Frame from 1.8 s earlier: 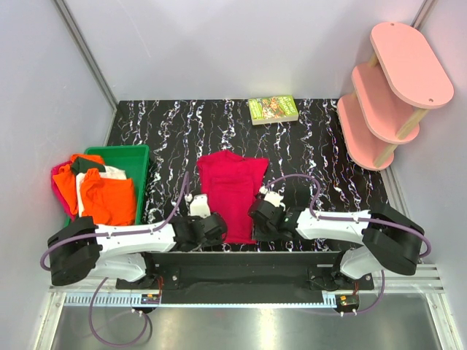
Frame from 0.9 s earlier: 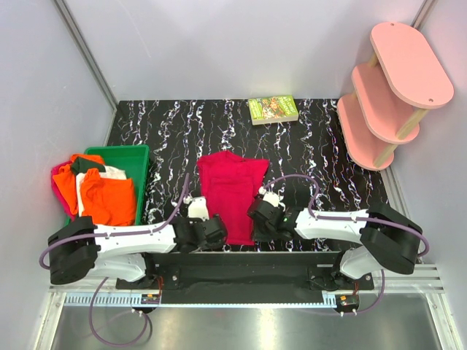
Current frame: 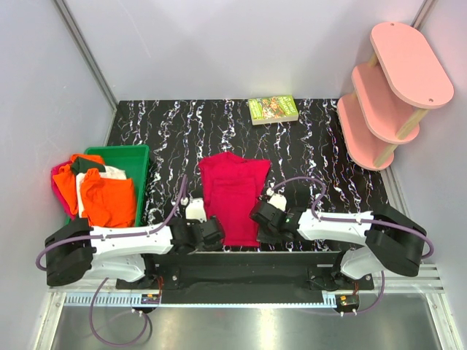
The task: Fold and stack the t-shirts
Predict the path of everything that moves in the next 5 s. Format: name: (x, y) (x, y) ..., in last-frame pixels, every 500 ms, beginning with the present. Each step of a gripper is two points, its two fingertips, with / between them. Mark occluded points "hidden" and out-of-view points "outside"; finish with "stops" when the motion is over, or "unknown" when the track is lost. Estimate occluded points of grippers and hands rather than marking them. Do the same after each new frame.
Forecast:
red t-shirt: (234, 197) (235, 197) (236, 197) (237, 197) (237, 197) (238, 197) (238, 198) (238, 198) (237, 194) (235, 189) (236, 181)
left gripper: (217, 246)/(223, 241) (218, 246)/(223, 240) (222, 245)/(227, 240) (219, 246)/(224, 241) (217, 246)/(222, 241) (219, 245)/(224, 240) (221, 246)/(225, 241) (224, 246)/(227, 243) (224, 239)/(226, 237) (222, 229)/(225, 227) (220, 207)/(222, 205)
right gripper: (257, 240)/(261, 243) (258, 240)/(262, 243) (258, 240)/(262, 243) (259, 240)/(263, 243) (260, 240)/(264, 243) (261, 240)/(264, 243) (261, 241)/(264, 243) (261, 241)/(264, 243) (260, 232)/(262, 234) (257, 219)/(260, 221) (258, 195)/(261, 197)

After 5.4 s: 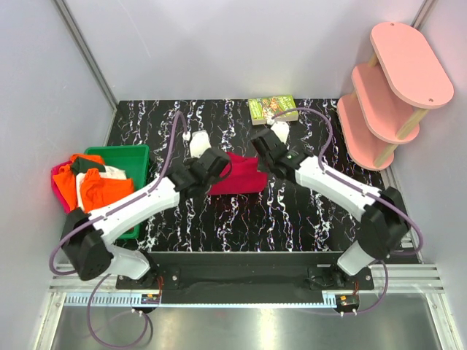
red t-shirt: (236, 174) (234, 170) (233, 167) (233, 165) (233, 166) (233, 169) (234, 172) stops
left gripper: (217, 179)/(219, 176) (215, 155)/(218, 153) (215, 153)/(221, 150) (215, 156)/(224, 153) (218, 169)/(228, 165) (219, 179)/(230, 176) (218, 180)/(229, 177) (215, 180)/(226, 178) (217, 187)/(228, 184) (221, 181)/(233, 179) (222, 180)/(234, 178)
right gripper: (258, 169)/(261, 171) (260, 150)/(263, 150) (258, 145)/(264, 145) (254, 149)/(263, 150) (249, 157)/(260, 158) (249, 166)/(260, 168) (253, 171)/(264, 173) (255, 172)/(266, 174) (254, 180)/(266, 183) (254, 167)/(266, 171) (252, 163)/(265, 168)

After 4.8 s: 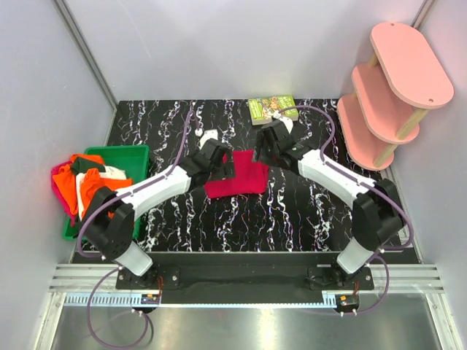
red t-shirt: (236, 174) (236, 174) (236, 174) (236, 174) (239, 174) (240, 174) (238, 174) (249, 177) (277, 182) (303, 186) (324, 188)
left gripper: (223, 179)/(235, 176) (221, 182)/(233, 179) (219, 185)/(231, 183) (217, 187)/(230, 184) (219, 185)/(232, 183) (220, 184)/(233, 182) (220, 184)/(232, 182) (215, 187)/(228, 184) (208, 190)/(221, 187) (205, 194)/(218, 190) (207, 196)/(220, 193)
right gripper: (253, 160)/(266, 166) (250, 167)/(263, 171) (247, 173)/(259, 177) (249, 172)/(260, 176) (253, 174)/(264, 176) (256, 175)/(265, 177) (258, 177)/(264, 180) (269, 180)/(273, 182) (292, 180)/(297, 182) (314, 182)/(319, 183) (335, 184)/(339, 185)

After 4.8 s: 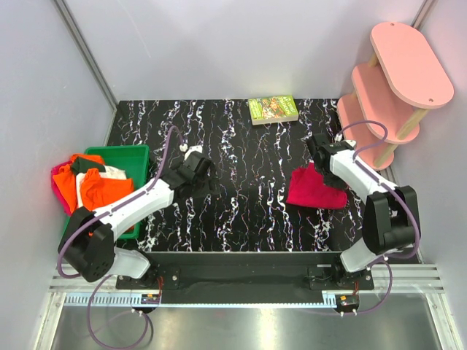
red t-shirt: (317, 187) (333, 189) (333, 194) (333, 195) (334, 200) (334, 204) (335, 204) (339, 208) (334, 207) (331, 205) (330, 204)
left gripper: (207, 195)/(220, 192) (207, 197)/(220, 194) (212, 200)/(225, 198) (213, 201)/(226, 198) (216, 204)/(229, 201) (218, 207)/(231, 204) (218, 208)/(231, 206) (223, 207)/(235, 205) (225, 203)/(238, 201) (244, 203)/(256, 196) (282, 211)/(294, 194)
right gripper: (325, 183)/(330, 184) (348, 185)/(352, 187) (348, 197)/(352, 199) (347, 200)/(352, 201) (319, 191)/(328, 195) (290, 187)/(301, 191) (281, 191)/(292, 195) (288, 204)/(299, 208) (299, 205)/(310, 212) (308, 207)/(319, 216) (316, 210)/(327, 219)

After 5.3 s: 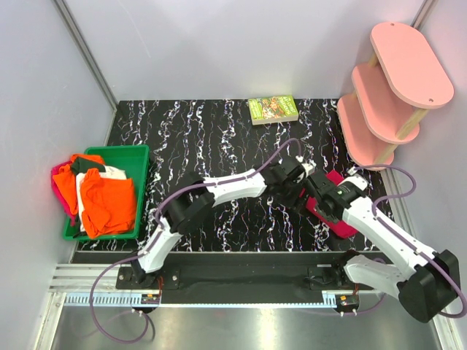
red t-shirt: (330, 203) (329, 203) (329, 203) (334, 213) (338, 216) (337, 208) (336, 199) (336, 190) (345, 191) (350, 194) (351, 194)
left gripper: (298, 211)/(308, 194) (301, 202)/(311, 186) (299, 199)/(309, 185) (300, 209)/(310, 197) (302, 214)/(311, 204) (301, 210)/(309, 202) (300, 206)/(307, 199) (301, 203)/(308, 198) (309, 207)/(317, 201) (312, 211)/(317, 195) (295, 206)/(298, 190)

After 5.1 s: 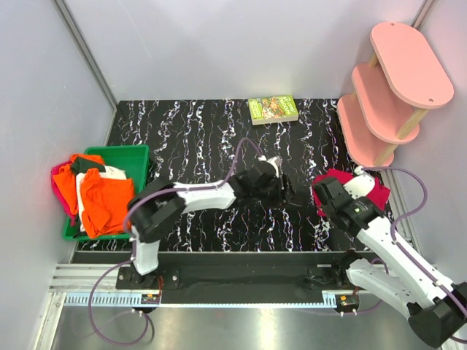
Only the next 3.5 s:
left gripper: (291, 204)/(293, 189) (236, 206)/(245, 198) (209, 221)/(220, 217) (205, 223)/(218, 221) (205, 225)/(217, 224) (206, 225)/(219, 224) (208, 223)/(221, 222) (210, 219)/(223, 217)
right gripper: (323, 214)/(333, 224) (310, 189)/(318, 196) (301, 180)/(310, 185) (303, 189)/(314, 195) (308, 196)/(319, 203) (311, 201)/(321, 209) (301, 192)/(311, 202) (281, 171)/(291, 185)

